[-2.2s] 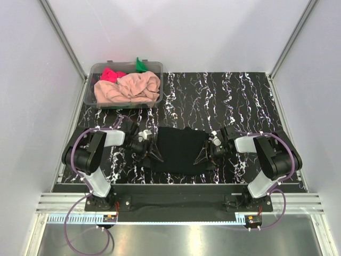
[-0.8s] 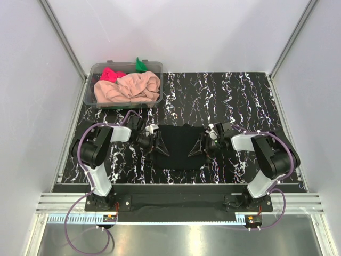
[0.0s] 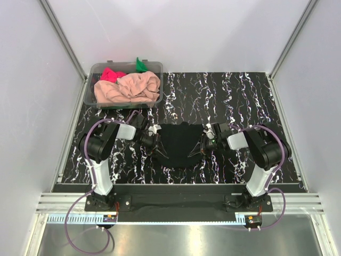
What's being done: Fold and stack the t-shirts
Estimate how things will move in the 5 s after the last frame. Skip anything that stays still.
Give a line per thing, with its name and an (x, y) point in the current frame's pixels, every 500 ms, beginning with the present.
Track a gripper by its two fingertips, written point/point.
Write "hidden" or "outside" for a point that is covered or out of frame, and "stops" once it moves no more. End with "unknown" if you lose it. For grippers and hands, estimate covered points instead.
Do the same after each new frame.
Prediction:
folded black t-shirt: (180, 145) (183, 142) (188, 136) (196, 126) (202, 118) (206, 112) (209, 107) (208, 102) (207, 98) stops
robot's left gripper: (168, 158)/(168, 158) (171, 154)/(172, 153) (178, 146)/(179, 146) (185, 134)/(186, 134) (193, 127)/(194, 127) (200, 121)/(201, 120) (202, 115)/(202, 114) (199, 109)/(199, 108) (199, 106)/(200, 105) (196, 106)/(199, 99) (193, 105)/(199, 94)
robot's right gripper: (189, 156)/(190, 157) (191, 156)/(192, 156) (194, 149)/(195, 150) (201, 138)/(202, 139) (208, 129)/(209, 130) (215, 122)/(216, 124) (217, 115)/(218, 116) (216, 109)/(217, 110) (216, 105)/(217, 106) (216, 104)/(218, 106) (215, 102)/(219, 108)

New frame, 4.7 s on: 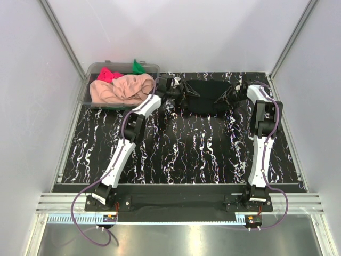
robot's left gripper: (194, 104)/(198, 95) (193, 106)/(199, 95) (192, 102)/(201, 92) (174, 114)/(189, 109) (154, 123)/(173, 124) (145, 135)/(164, 136) (146, 136)/(164, 138) (145, 141)/(164, 142) stops
robot's right gripper: (215, 103)/(218, 107) (217, 102)/(222, 109) (227, 99)/(237, 106) (229, 96)/(239, 104) (213, 117)/(221, 120) (208, 108)/(208, 108) (208, 105)/(208, 105) (206, 103)/(206, 103) (207, 101)/(207, 101) (209, 98)/(212, 99) (207, 90)/(210, 91)

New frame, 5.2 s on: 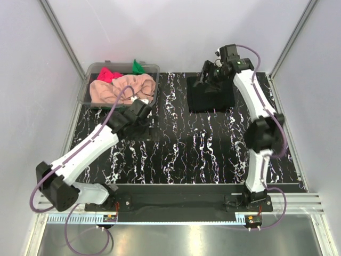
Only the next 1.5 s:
robot's left gripper: (138, 137)/(157, 137) (112, 134)/(132, 129) (120, 104)/(139, 98) (121, 120)/(142, 115)
robot's right gripper: (195, 86)/(205, 91) (172, 127)/(188, 132) (174, 124)/(191, 126) (180, 132)/(198, 133)

